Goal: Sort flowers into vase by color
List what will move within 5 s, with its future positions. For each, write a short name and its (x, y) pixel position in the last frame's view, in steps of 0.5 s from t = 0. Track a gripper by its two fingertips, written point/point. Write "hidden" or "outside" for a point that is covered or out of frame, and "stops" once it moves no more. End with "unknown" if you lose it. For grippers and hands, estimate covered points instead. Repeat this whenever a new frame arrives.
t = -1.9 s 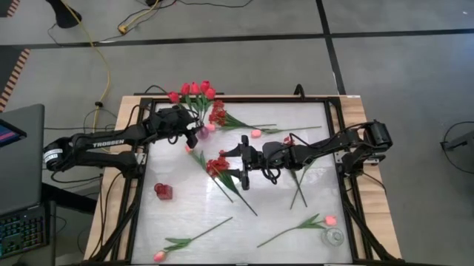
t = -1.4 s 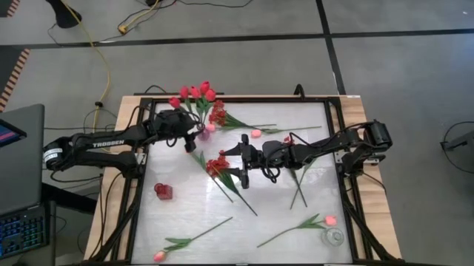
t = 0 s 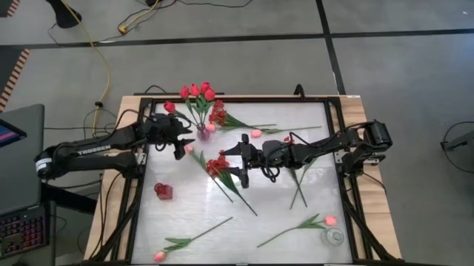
pink tulip: (305, 173) (305, 173) (305, 173) (305, 173) (305, 173) (305, 173) (305, 173) (305, 173) (305, 173) (297, 168) (282, 161)
robot's left gripper: (192, 133)/(195, 140) (195, 157)/(195, 165) (189, 173)/(188, 180) (186, 177)/(185, 184) (188, 175)/(187, 182) (193, 178)/(192, 185) stops
robot's right gripper: (219, 168)/(220, 154) (219, 167)/(221, 153) (222, 182)/(223, 168) (232, 195)/(236, 181) (256, 214)/(262, 202) (277, 205)/(286, 195) (291, 173)/(303, 166) (299, 169)/(313, 169) (298, 172)/(311, 172) (303, 173)/(304, 173) (290, 156)/(290, 156)

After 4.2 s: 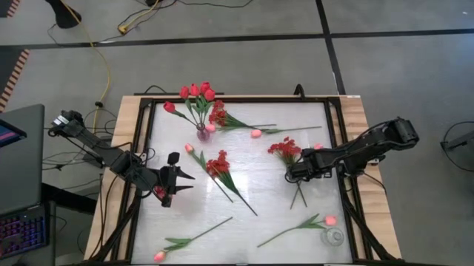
pink tulip: (305, 173) (291, 166) (276, 158) (262, 151) (228, 167) (199, 169) (171, 168) (170, 170) (170, 171) stops
robot's left gripper: (195, 180)/(194, 186) (195, 180)/(194, 186) (195, 180)/(194, 186) (198, 181)/(197, 188) (196, 184)/(195, 191) (175, 153)/(177, 159) (169, 161)/(171, 166) (165, 170)/(167, 174) (164, 181)/(165, 183) (171, 186)/(171, 187) (174, 164)/(174, 164)
robot's right gripper: (299, 172)/(309, 173) (300, 169)/(301, 169) (283, 147)/(283, 147) (260, 154)/(260, 154) (226, 179)/(226, 178) (193, 169)/(193, 169) (171, 178)/(171, 178) (171, 180)/(171, 180) (171, 182)/(171, 181) stops

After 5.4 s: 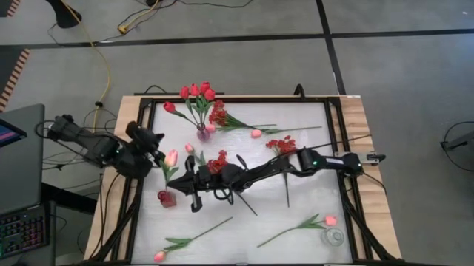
pink tulip: (168, 171) (166, 172) (163, 172) (161, 175) (159, 179) (156, 185) (154, 181) (150, 178) (147, 179) (144, 181) (142, 183)
robot's left gripper: (164, 135)/(164, 135) (158, 130)/(158, 130) (158, 130)/(158, 130) (158, 130)/(158, 130) (158, 132)/(158, 132) (158, 132)/(158, 132) (158, 132)/(158, 132) (158, 132)/(158, 132) (154, 121)/(154, 121) (167, 137)/(167, 137) (188, 151)/(188, 151)
robot's right gripper: (167, 184)/(166, 184) (162, 179)/(162, 179) (162, 180)/(162, 179) (162, 180)/(162, 180) (158, 185)/(158, 185) (157, 192)/(157, 190) (157, 192)/(157, 187) (159, 199)/(157, 187) (174, 193)/(172, 181) (205, 200)/(205, 189) (239, 180)/(239, 170)

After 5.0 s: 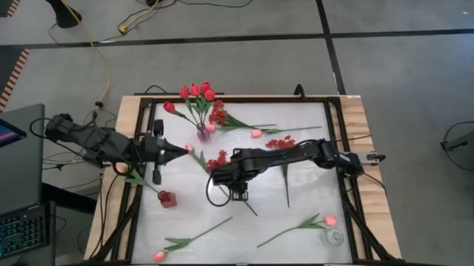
pink tulip: (284, 131) (284, 131) (284, 131) (284, 131) (284, 131) (284, 131) (283, 127) (282, 123) (267, 130) (233, 155) (199, 180)
robot's left gripper: (188, 151)/(188, 151) (185, 157)/(185, 157) (185, 153)/(185, 153) (185, 152)/(185, 152) (184, 149)/(184, 149) (184, 149)/(184, 149) (184, 150)/(184, 150) (184, 149)/(184, 149) (184, 150)/(184, 150) (168, 135)/(168, 135) (161, 130)/(161, 130)
robot's right gripper: (239, 180)/(239, 170) (265, 139)/(268, 131) (270, 135)/(273, 128) (275, 131)/(278, 124) (282, 131)/(285, 124) (279, 131)/(281, 123) (282, 135)/(283, 128) (281, 125)/(281, 125) (270, 115)/(270, 115) (232, 148)/(232, 147) (186, 186)/(186, 184)

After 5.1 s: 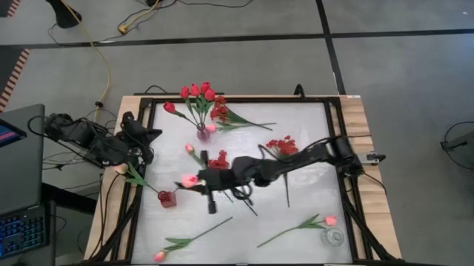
pink tulip: (193, 185) (170, 183) stops
robot's left gripper: (162, 132)/(163, 132) (163, 133)/(163, 133) (163, 133)/(163, 133) (163, 133)/(163, 133) (163, 133)/(163, 133) (164, 134)/(164, 134) (164, 134)/(164, 134) (167, 137)/(168, 139) (167, 137)/(170, 144) (170, 143)/(172, 151) (171, 145)/(173, 152)
robot's right gripper: (178, 186)/(178, 185) (164, 186)/(164, 185) (164, 184)/(164, 183) (165, 184)/(165, 181) (166, 184)/(166, 177) (183, 185)/(181, 173) (231, 165)/(233, 153) (251, 168)/(251, 157) (245, 152)/(248, 141) (239, 148)/(242, 138) (239, 143)/(241, 133)

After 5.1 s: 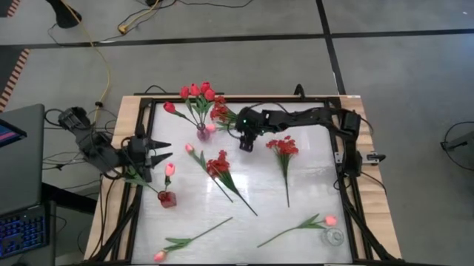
pink tulip: (238, 127) (238, 127) (238, 127) (238, 127) (238, 127) (240, 126) (243, 125) (247, 118) (253, 107) (233, 113) (208, 127)
red small-blossom flower bunch: (233, 115) (233, 115) (233, 115) (233, 115) (233, 115) (237, 117) (241, 119) stops
robot's right gripper: (239, 138)/(242, 129) (241, 131)/(244, 123) (241, 133)/(242, 123) (241, 132)/(242, 123) (242, 132)/(244, 123) (248, 133)/(249, 126) (249, 131)/(249, 131) (250, 123)/(250, 123) (260, 112)/(260, 112) (252, 111)/(252, 110) (214, 140)/(214, 140)

